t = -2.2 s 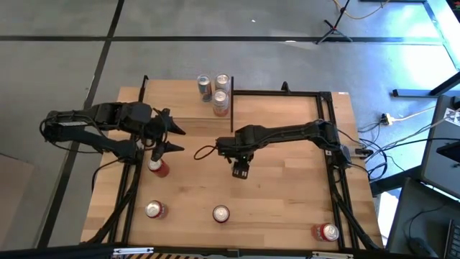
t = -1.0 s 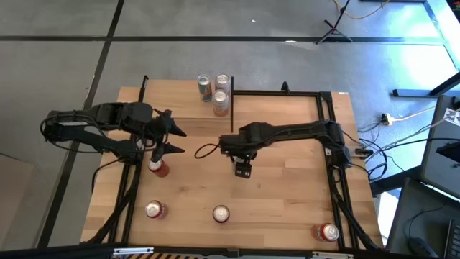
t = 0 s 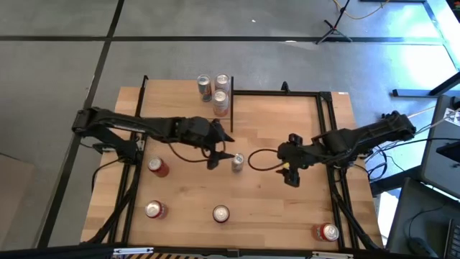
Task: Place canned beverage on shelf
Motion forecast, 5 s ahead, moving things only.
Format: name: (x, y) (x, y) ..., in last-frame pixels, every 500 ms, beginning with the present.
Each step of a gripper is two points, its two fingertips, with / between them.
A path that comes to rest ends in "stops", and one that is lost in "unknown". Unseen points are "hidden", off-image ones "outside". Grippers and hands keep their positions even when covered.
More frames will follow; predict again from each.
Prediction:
slim silver can: (238, 163) (238, 163) (238, 163) (238, 162) (237, 162) (235, 159) (223, 145) (203, 122) (196, 105) (200, 103) (204, 101)
robot's left gripper: (235, 143)/(235, 156) (241, 150)/(242, 163) (237, 148)/(238, 161) (241, 152)/(241, 164) (240, 155)/(240, 167) (240, 157)/(240, 165) (223, 137)/(225, 145) (201, 110)/(204, 118) (194, 93)/(196, 100) (203, 93)/(205, 100) (204, 92)/(206, 100)
robot's right gripper: (276, 172)/(279, 158) (275, 177)/(278, 164) (274, 179)/(277, 166) (274, 180)/(278, 167) (274, 180)/(277, 167) (274, 179)/(277, 166) (274, 178)/(277, 165) (263, 161)/(268, 149) (257, 154)/(263, 144) stops

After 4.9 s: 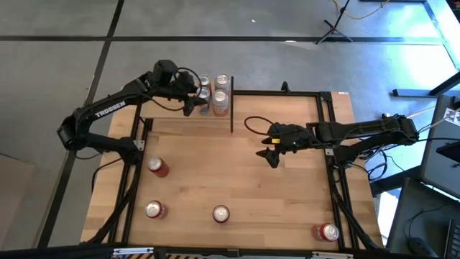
robot's left gripper: (204, 93)/(206, 100) (204, 92)/(207, 100) (204, 92)/(208, 101) (203, 90)/(206, 100) (195, 84)/(199, 95) (192, 98)/(193, 110) (200, 122)/(199, 135) (206, 142)/(206, 156) (199, 146)/(202, 158) (195, 151)/(200, 166) (177, 148)/(186, 161)
robot's right gripper: (257, 153)/(262, 143) (257, 152)/(262, 141) (257, 152)/(262, 141) (257, 152)/(262, 141) (257, 152)/(262, 141) (257, 152)/(262, 141) (257, 154)/(262, 143) (258, 161)/(261, 149) stops

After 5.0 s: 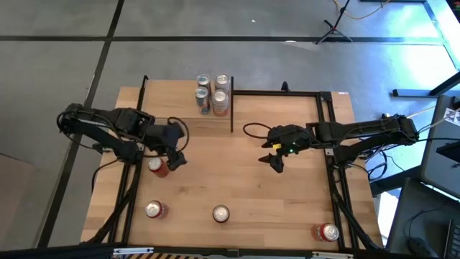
red soda can: (159, 168) (159, 168) (159, 168) (159, 168) (159, 168) (163, 161) (169, 153) (178, 145) (184, 131) (187, 133) (198, 137)
robot's left gripper: (177, 148)/(186, 161) (151, 145)/(165, 156) (149, 153)/(162, 163) (150, 160)/(162, 170) (153, 161)/(160, 169) (155, 155)/(162, 164) (159, 144)/(166, 154) (169, 138)/(175, 149) (175, 122)/(181, 134) (176, 126)/(180, 138) (189, 128)/(192, 140)
robot's right gripper: (259, 159)/(262, 148) (259, 159)/(262, 147) (259, 159)/(262, 147) (259, 159)/(262, 147) (259, 158)/(262, 146) (259, 158)/(262, 145) (259, 159)/(262, 145) (259, 159)/(262, 146) (259, 159)/(262, 146) (246, 144)/(249, 132) (229, 135)/(229, 130)

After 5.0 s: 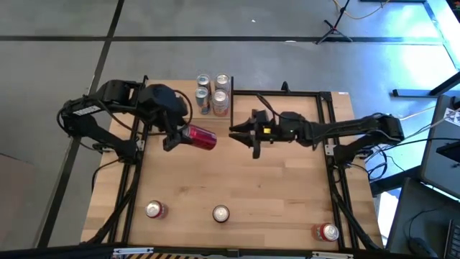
red soda can: (198, 137) (202, 136) (203, 132) (191, 123) (181, 107) (183, 98) (186, 91) stops
robot's left gripper: (189, 128)/(192, 140) (194, 126)/(196, 138) (200, 118)/(203, 130) (199, 112)/(203, 125) (180, 96)/(184, 108) (181, 85)/(185, 95) (185, 80)/(188, 88) (187, 81)/(190, 89) (187, 79)/(192, 89) (184, 71)/(189, 83) (188, 74)/(191, 85)
robot's right gripper: (229, 135)/(229, 130) (219, 135)/(219, 133) (217, 137)/(217, 136) (219, 139)/(219, 137) (235, 117)/(236, 116) (241, 106)/(241, 105) (247, 98)/(247, 97) stops

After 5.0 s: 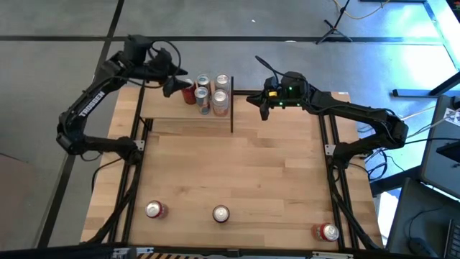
red soda can: (221, 214) (221, 214) (221, 214) (221, 214) (221, 214) (221, 214) (221, 214) (221, 214) (213, 200) (204, 182) (194, 155)
robot's left gripper: (188, 74)/(191, 85) (195, 83)/(194, 97) (188, 111)/(183, 126) (187, 132)/(188, 148) (189, 168)/(190, 183) (215, 192)/(214, 211) (226, 203)/(224, 222) (224, 206)/(222, 226) (224, 207)/(223, 222) (213, 190)/(213, 205) (192, 143)/(194, 157)
robot's right gripper: (247, 100)/(247, 98) (243, 104)/(245, 101) (238, 139)/(241, 133) (244, 180)/(243, 165) (247, 205)/(246, 188) (252, 216)/(251, 200) (255, 217)/(254, 201) (255, 217)/(255, 200) (256, 217)/(255, 200) (254, 213)/(254, 197) (244, 180)/(246, 166)

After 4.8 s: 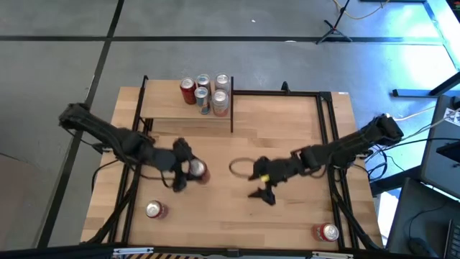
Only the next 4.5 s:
red soda can: (199, 171) (185, 129) (183, 118) (180, 111) (183, 109) (187, 107) stops
robot's left gripper: (201, 162)/(202, 176) (185, 121)/(189, 134) (181, 106)/(186, 117) (178, 101)/(183, 111) (184, 96)/(189, 106) (188, 94)/(192, 105) (188, 94)/(193, 106) (186, 89)/(191, 102) (180, 82)/(187, 95) (191, 98)/(192, 113)
robot's right gripper: (248, 197)/(249, 182) (240, 153)/(245, 141) (242, 137)/(247, 126) (250, 127)/(253, 116) (253, 130)/(257, 119) (254, 130)/(257, 119) (254, 130)/(257, 119) (254, 130)/(257, 119) (253, 130)/(257, 119) (249, 125)/(252, 114)

